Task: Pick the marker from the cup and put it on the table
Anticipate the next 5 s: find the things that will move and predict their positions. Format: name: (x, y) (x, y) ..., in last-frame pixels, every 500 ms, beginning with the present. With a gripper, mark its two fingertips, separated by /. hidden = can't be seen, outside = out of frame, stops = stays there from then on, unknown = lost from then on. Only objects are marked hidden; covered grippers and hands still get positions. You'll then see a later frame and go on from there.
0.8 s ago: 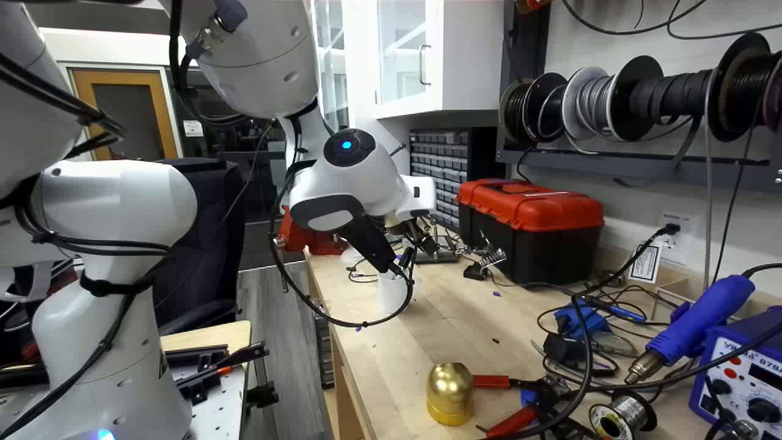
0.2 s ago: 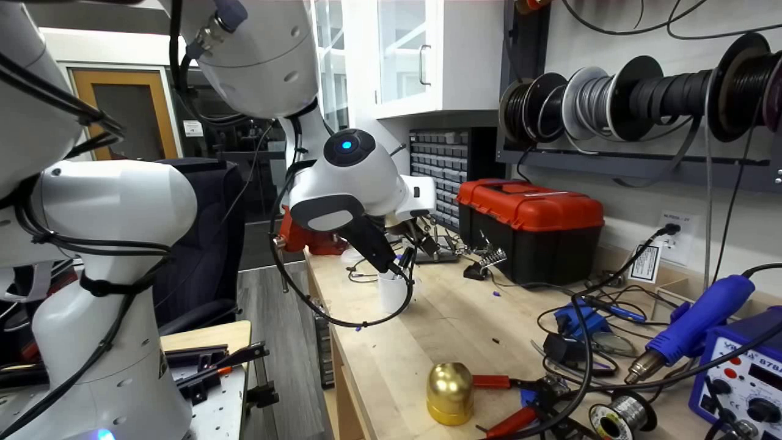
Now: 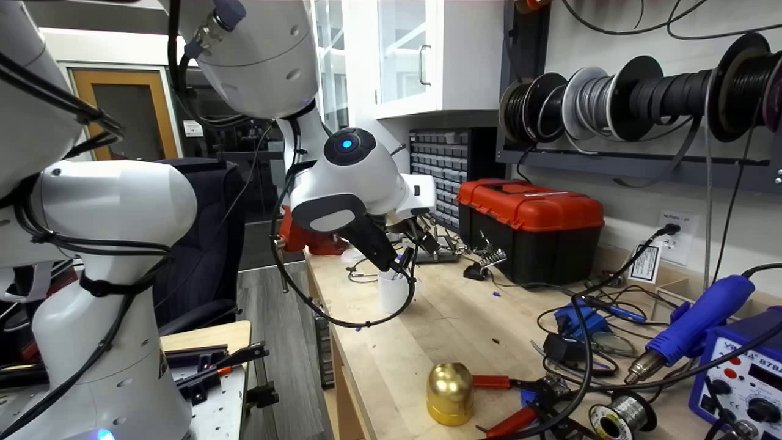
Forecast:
gripper: (428, 250)/(402, 229) (434, 248)/(407, 228) (440, 246)/(414, 226) (439, 244)/(414, 226) (427, 241)/(402, 223) (409, 238)/(384, 221) (405, 241)/(375, 226) (412, 250)/(378, 237) (418, 253)/(383, 243) (416, 259)/(382, 250) (414, 264)/(386, 257)

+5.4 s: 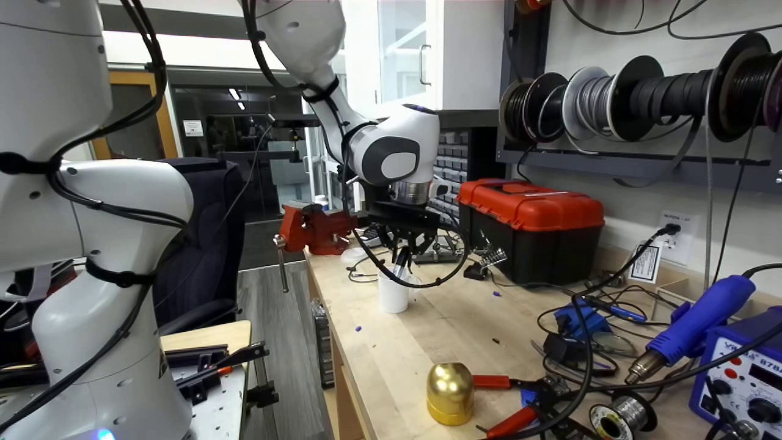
grey marker with black cap: (397, 276) (400, 274) (406, 264) (415, 255) (424, 251) (428, 254) (412, 287) (406, 317) (412, 335) stops
gripper: (409, 265)/(394, 262) (409, 262)/(400, 260) (418, 250)/(409, 248) (432, 236)/(423, 233) (453, 218)/(444, 214) (449, 245)/(441, 240) (430, 278)/(422, 273) (427, 310)/(418, 304) (435, 329)/(421, 318) (458, 318)/(428, 298) (464, 307)/(432, 288)

